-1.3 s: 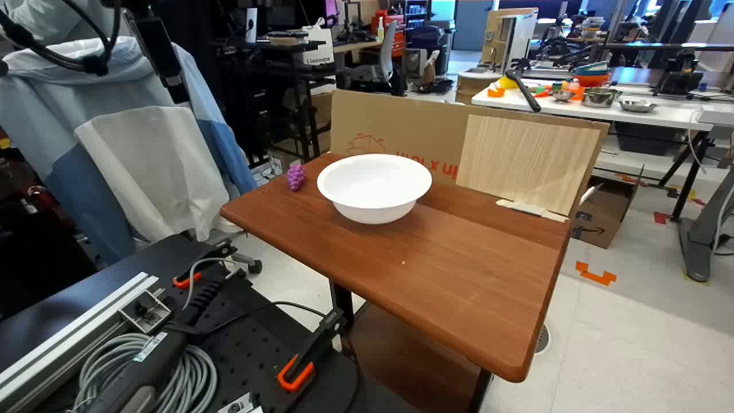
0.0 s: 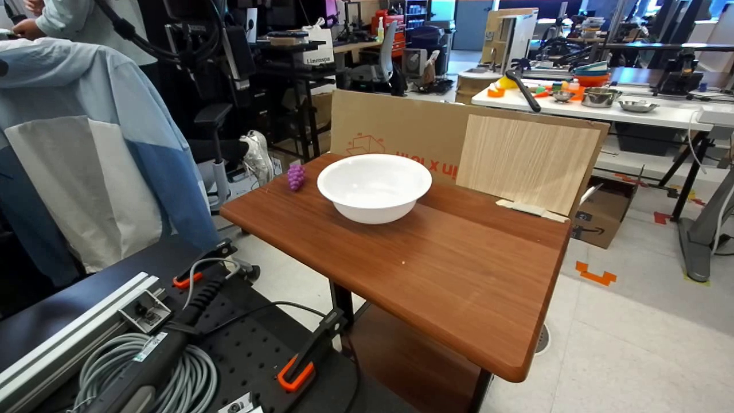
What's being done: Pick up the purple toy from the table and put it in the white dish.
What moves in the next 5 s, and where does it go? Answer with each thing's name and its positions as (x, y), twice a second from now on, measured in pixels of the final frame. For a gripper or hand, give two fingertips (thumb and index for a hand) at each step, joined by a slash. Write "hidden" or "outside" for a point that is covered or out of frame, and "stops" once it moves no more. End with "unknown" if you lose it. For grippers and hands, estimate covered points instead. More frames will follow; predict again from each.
human hand on the left: (28, 3)/(25, 7) (10, 2)/(7, 7) (8, 4)/(8, 11) stops
gripper: (243, 104)/(210, 97) (248, 119)/(202, 116) (289, 118)/(238, 119) (319, 142)/(278, 141) (342, 159)/(308, 160) (334, 147)/(304, 153) (327, 136)/(297, 141) (301, 152)/(271, 152) (306, 170)/(275, 168) (311, 185)/(280, 181) (301, 192)/(285, 188)

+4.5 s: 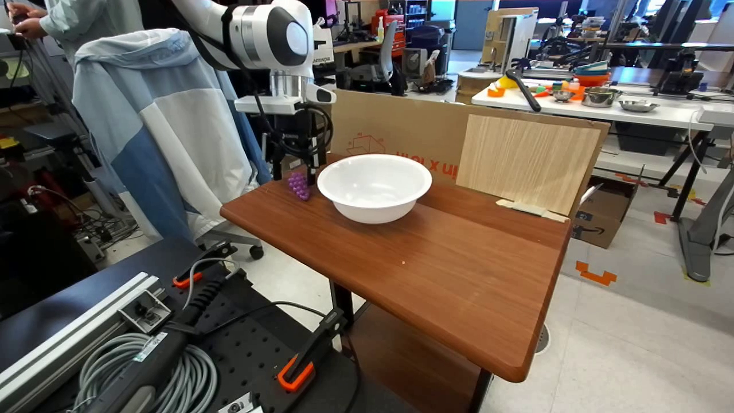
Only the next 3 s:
purple toy grapes: (299, 186) (289, 168) (279, 149) (302, 130) (330, 145) (359, 168) (384, 188)
human hand on the right: (17, 25)/(14, 32) (19, 29)/(15, 36) (22, 33)/(17, 40) (9, 39)/(11, 45) outside outside outside
gripper: (311, 184)/(280, 180) (301, 192)/(285, 189) (292, 162)/(276, 159) (309, 134)/(293, 128) (340, 163)/(328, 152) (347, 185)/(338, 173) (364, 184)/(347, 162)

